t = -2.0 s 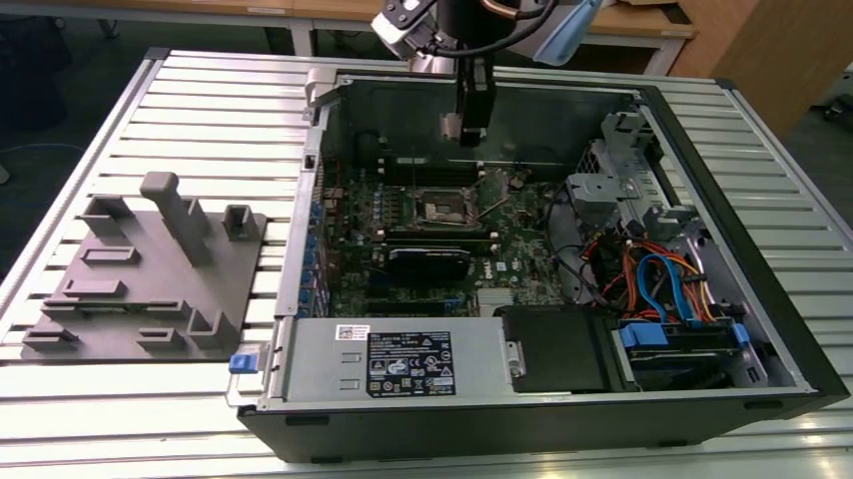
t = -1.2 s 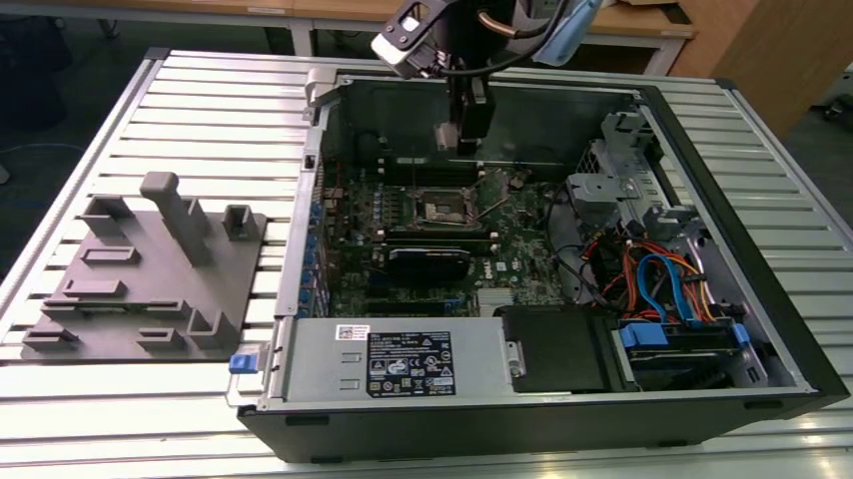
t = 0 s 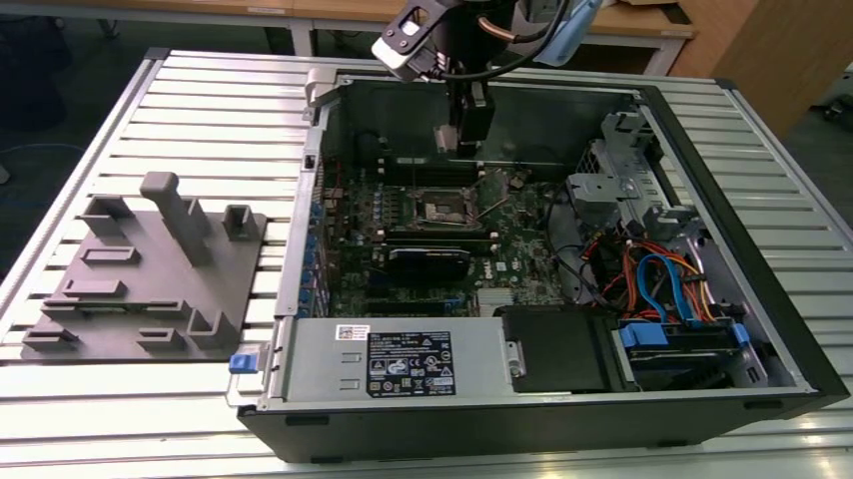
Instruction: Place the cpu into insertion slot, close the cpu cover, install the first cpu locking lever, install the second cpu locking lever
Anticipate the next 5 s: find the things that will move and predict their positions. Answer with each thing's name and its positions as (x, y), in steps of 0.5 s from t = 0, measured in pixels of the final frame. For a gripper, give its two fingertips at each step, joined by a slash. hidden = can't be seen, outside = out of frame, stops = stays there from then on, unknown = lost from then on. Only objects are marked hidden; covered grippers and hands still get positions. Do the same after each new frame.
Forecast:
silver cpu chip: (458, 138) (458, 139) (458, 139) (458, 142) (456, 148) (456, 153) (454, 158) (454, 163) (453, 166) stops
gripper: (461, 166)/(456, 140) (461, 166)/(456, 140) (461, 166)/(456, 140) (461, 170)/(455, 144) (459, 175)/(454, 149) (458, 180)/(453, 154) (457, 185)/(452, 160) (456, 190)/(452, 165) stops

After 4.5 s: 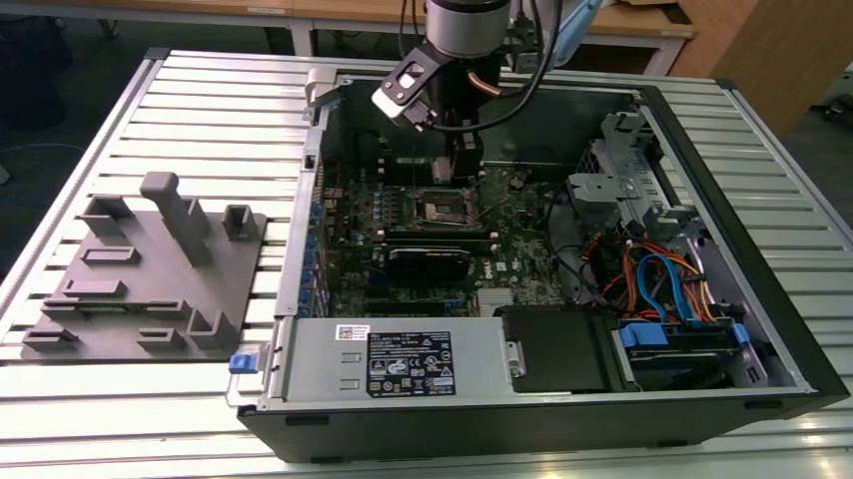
silver cpu chip: (453, 169) (453, 171) (452, 173) (452, 175) (452, 177) (451, 183) (450, 188) stops
gripper: (456, 195)/(451, 170) (456, 195)/(451, 170) (455, 196)/(451, 171) (455, 199)/(450, 174) (454, 204)/(449, 179) (453, 208)/(448, 184) (452, 213)/(448, 189) stops

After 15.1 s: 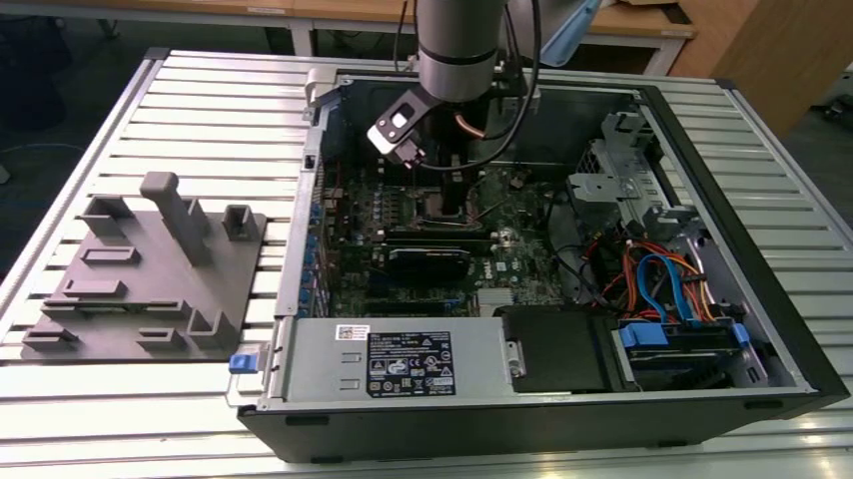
gripper: (448, 220)/(444, 192) (448, 220)/(444, 192) (447, 216)/(445, 198) (446, 210)/(446, 204) (446, 207)/(446, 207) stops

